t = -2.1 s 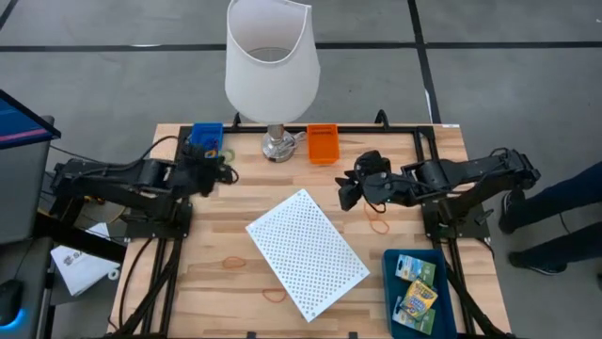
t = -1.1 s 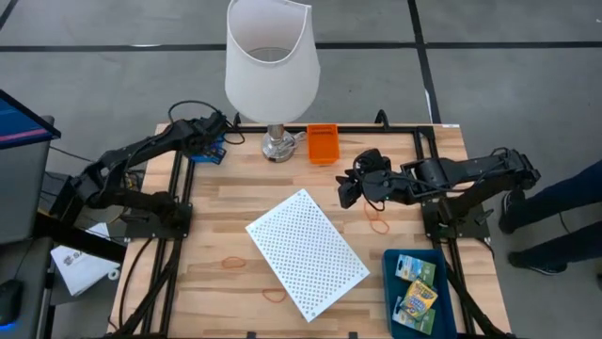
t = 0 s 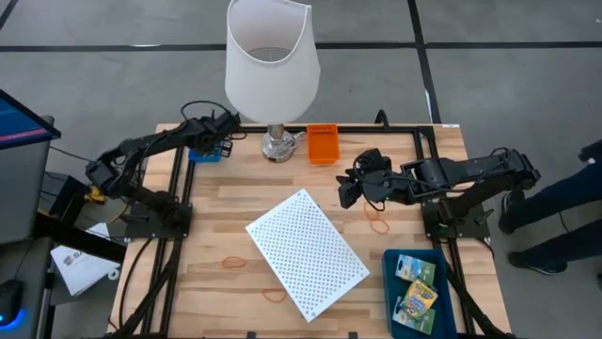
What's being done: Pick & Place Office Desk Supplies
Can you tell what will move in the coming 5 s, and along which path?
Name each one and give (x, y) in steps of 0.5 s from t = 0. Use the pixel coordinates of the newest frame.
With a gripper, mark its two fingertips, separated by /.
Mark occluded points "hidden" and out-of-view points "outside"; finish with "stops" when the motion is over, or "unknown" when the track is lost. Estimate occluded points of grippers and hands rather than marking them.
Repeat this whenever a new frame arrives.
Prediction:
robot's left gripper: (198, 142)/(207, 144) (215, 145)/(225, 148) (236, 159)/(242, 165) (256, 158)/(261, 164) (268, 154)/(271, 154) (272, 146)/(274, 145) (282, 147)/(283, 146) (286, 155)/(287, 154) stops
robot's right gripper: (337, 177)/(345, 171) (360, 169)/(370, 166) (370, 183)/(380, 182) (341, 195)/(351, 194) (322, 199)/(330, 198) (326, 186)/(329, 186) (332, 200)/(333, 195) (321, 209)/(321, 205) (316, 206)/(316, 203) (315, 212)/(314, 209) (324, 210)/(325, 207)

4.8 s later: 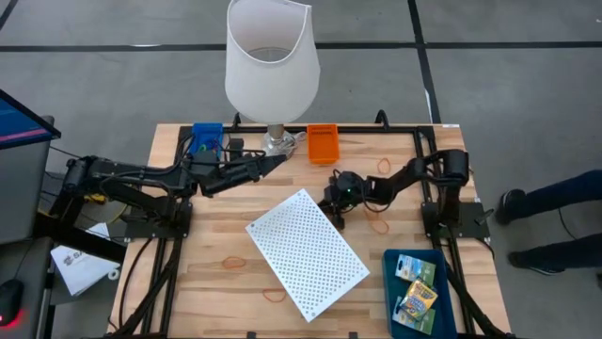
purple hair tie: hidden (325, 211) (327, 209) (335, 194) (343, 179) (318, 183) (313, 183) (273, 173) (242, 151) hidden hidden
robot's left gripper: (286, 158)/(287, 156) (286, 158)/(287, 157) (287, 163)/(287, 163) (289, 174)/(289, 176) (294, 178)/(295, 184) (310, 181)/(310, 186) (310, 183)/(310, 184) (285, 180)/(285, 180) (235, 154)/(235, 154) (222, 129)/(223, 129) (208, 132)/(209, 132)
robot's right gripper: (320, 212)/(320, 209) (333, 210)/(334, 207) (335, 207)/(335, 207) (342, 197)/(342, 197) (351, 178)/(351, 178) (322, 181)/(322, 181) (321, 181)/(321, 181) (332, 173)/(336, 166) (346, 173)/(351, 167) (347, 167)/(353, 161) (348, 167)/(354, 162)

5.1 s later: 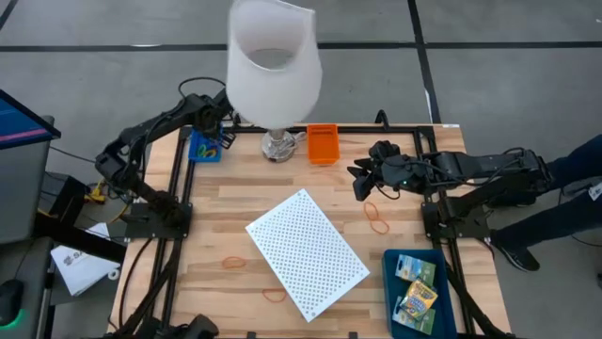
robot's left gripper: (207, 133)/(207, 134) (204, 138)/(204, 138) (203, 141)/(208, 143) (199, 131)/(210, 133) (200, 168)/(209, 171) (220, 212)/(222, 219) (254, 183)/(253, 191) (250, 187)/(248, 196) (245, 186)/(244, 193) (250, 177)/(250, 184) (250, 175)/(250, 181)
robot's right gripper: (348, 168)/(354, 162) (348, 169)/(354, 162) (348, 171)/(354, 165) (348, 171)/(354, 165) (347, 172)/(352, 166) (346, 178)/(352, 172) (343, 178)/(348, 172) (342, 190)/(347, 185) (393, 199)/(402, 196) (395, 185)/(403, 186) (387, 172)/(392, 173)

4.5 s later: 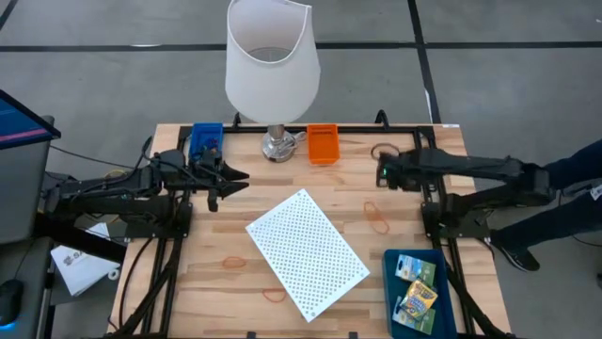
orange rubber band: (233, 263) (233, 263) (233, 263) (233, 263) (233, 263) (233, 263) (234, 264) (237, 266) (292, 221) (326, 192) (326, 191)
robot's left gripper: (250, 177)/(250, 184) (250, 175)/(250, 181) (236, 219)/(236, 225) (216, 254)/(217, 260) (228, 257)/(230, 262) (229, 256)/(230, 258) (230, 262)/(230, 262) (236, 266)/(236, 266) (285, 220)/(285, 220) (321, 189)/(321, 189) (321, 185)/(321, 185)
robot's right gripper: (395, 185)/(403, 186) (387, 172)/(392, 173) (382, 173)/(388, 174) (381, 170)/(389, 172) (380, 171)/(389, 172) (380, 171)/(389, 172) (380, 171)/(389, 172) (379, 170)/(388, 171) (376, 172)/(385, 173) (375, 174)/(384, 174) (343, 182)/(343, 178)

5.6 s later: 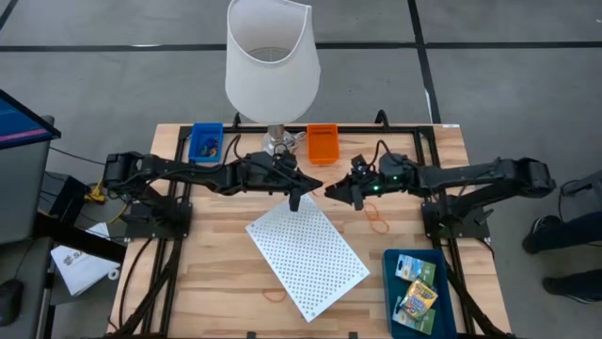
orange rubber band: (325, 190) (325, 191) (323, 195) (336, 200) (357, 202) hidden (329, 138) (326, 138) (324, 141) stops
robot's left gripper: (323, 185)/(323, 185) (322, 185)/(322, 185) (322, 186)/(322, 186) (306, 163)/(307, 167) (290, 164)/(292, 169) (290, 173)/(291, 178) stops
robot's right gripper: (324, 193)/(325, 189) (325, 193)/(325, 190) (326, 194)/(326, 194) (330, 204)/(330, 204) (383, 182)/(383, 182) (365, 137)/(365, 137) (329, 132)/(329, 132) (327, 134)/(327, 134) (325, 137)/(325, 137) (323, 137)/(329, 136) (338, 132)/(346, 131)

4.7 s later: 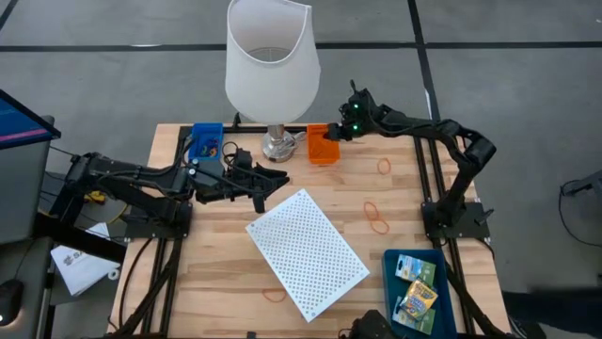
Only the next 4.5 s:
orange rubber band: (384, 166) (384, 166) hidden hidden hidden hidden hidden hidden hidden (320, 147)
robot's left gripper: (287, 174)/(289, 178) (287, 174)/(289, 179) (287, 174)/(289, 179) (287, 174)/(290, 179) (288, 174)/(290, 178) (288, 175)/(290, 180) (288, 178)/(290, 183) (288, 183)/(289, 188) stops
robot's right gripper: (323, 136)/(329, 136) (363, 146)/(372, 145) (380, 172)/(389, 172) (386, 169)/(394, 171) (384, 172)/(391, 174) (383, 168)/(384, 168) (352, 144)/(352, 144) (332, 139)/(332, 139) (331, 138)/(331, 138) (324, 137)/(332, 136)

